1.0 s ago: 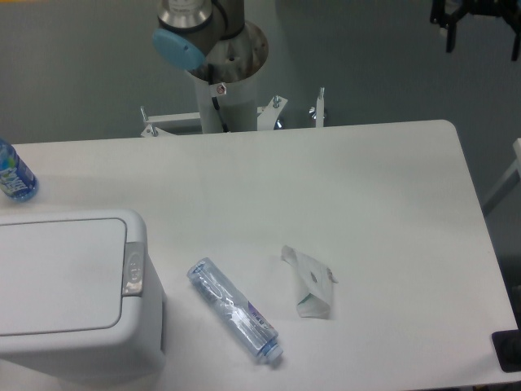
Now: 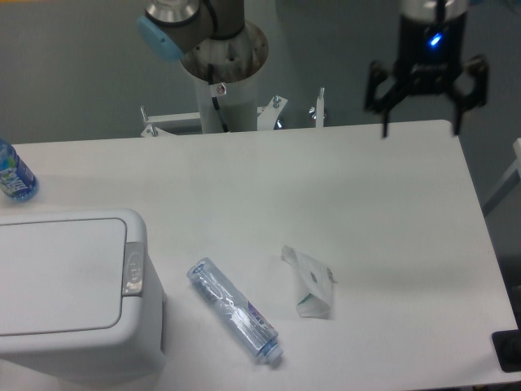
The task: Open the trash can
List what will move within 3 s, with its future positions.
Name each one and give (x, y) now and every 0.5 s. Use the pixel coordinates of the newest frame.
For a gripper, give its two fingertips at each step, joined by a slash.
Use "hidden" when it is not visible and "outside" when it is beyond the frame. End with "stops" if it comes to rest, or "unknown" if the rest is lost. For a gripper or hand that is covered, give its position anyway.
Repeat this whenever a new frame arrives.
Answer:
gripper: (458, 132)/(392, 135) (339, 207)/(274, 208) (251, 256)/(185, 251) (218, 274)/(153, 266) (207, 279)/(142, 271) (208, 282)/(144, 274) (208, 283)/(142, 276)

